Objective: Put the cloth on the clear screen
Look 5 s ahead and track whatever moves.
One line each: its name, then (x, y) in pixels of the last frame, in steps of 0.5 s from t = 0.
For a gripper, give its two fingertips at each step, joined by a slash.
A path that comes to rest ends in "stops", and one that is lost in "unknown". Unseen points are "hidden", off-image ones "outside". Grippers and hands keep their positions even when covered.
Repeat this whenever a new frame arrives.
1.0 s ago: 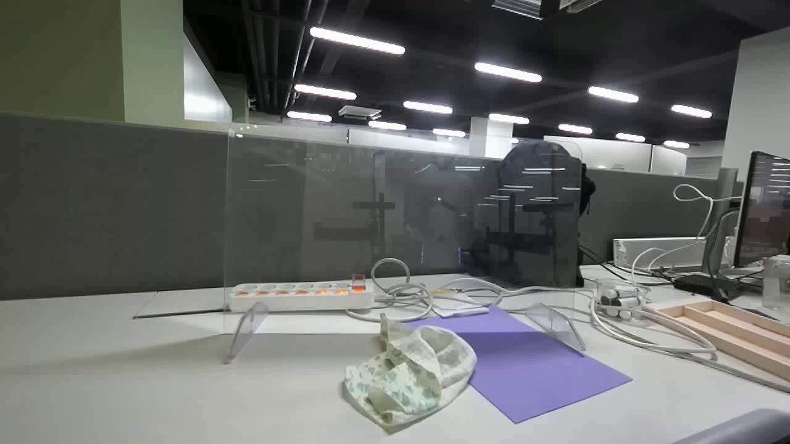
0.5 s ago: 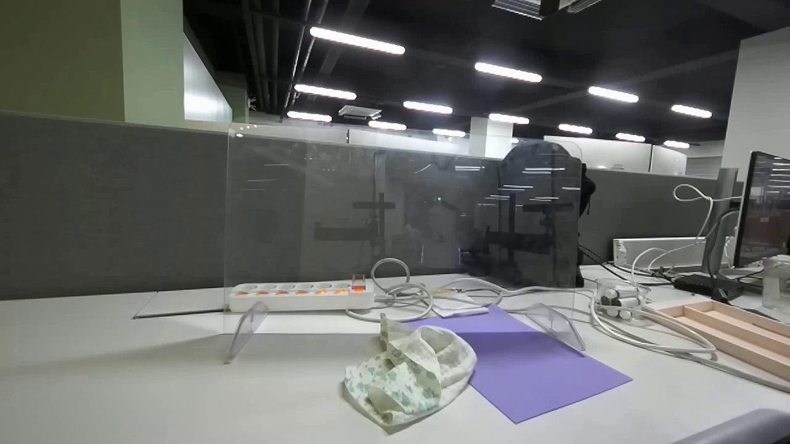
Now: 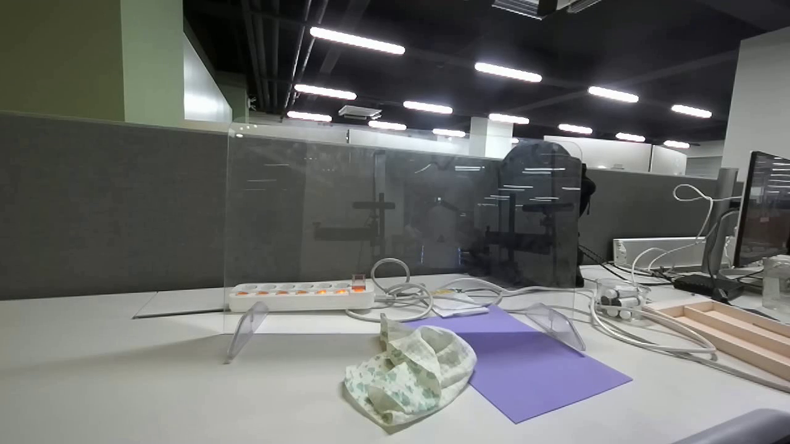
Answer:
gripper: (540, 12)/outside (511, 34)/(446, 20) (485, 92)/(423, 84) (483, 106)/(423, 102) (483, 143)/(424, 140) (480, 206)/(425, 205) (480, 259)/(424, 260) (476, 291)/(419, 290) (472, 315)/(415, 312) (459, 328)/(404, 323) (441, 341)/(405, 337)

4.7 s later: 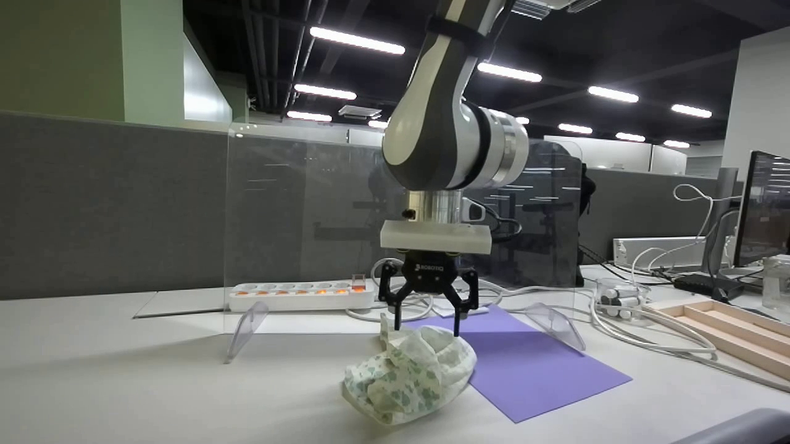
white cloth with green pattern: (410, 374) (408, 372) (407, 370) (394, 340) (373, 292) (352, 244) (346, 208) (347, 154) (363, 116) (378, 122) (384, 142)
gripper: (454, 333)/(400, 328) (437, 342)/(410, 339) (410, 336)/(409, 336) (367, 291)/(367, 291) (349, 197)/(348, 196) (344, 124)/(343, 124) (343, 118)/(342, 118) (344, 64)/(343, 63) (364, 16)/(363, 16) (391, 41)/(391, 40) (398, 76)/(397, 76)

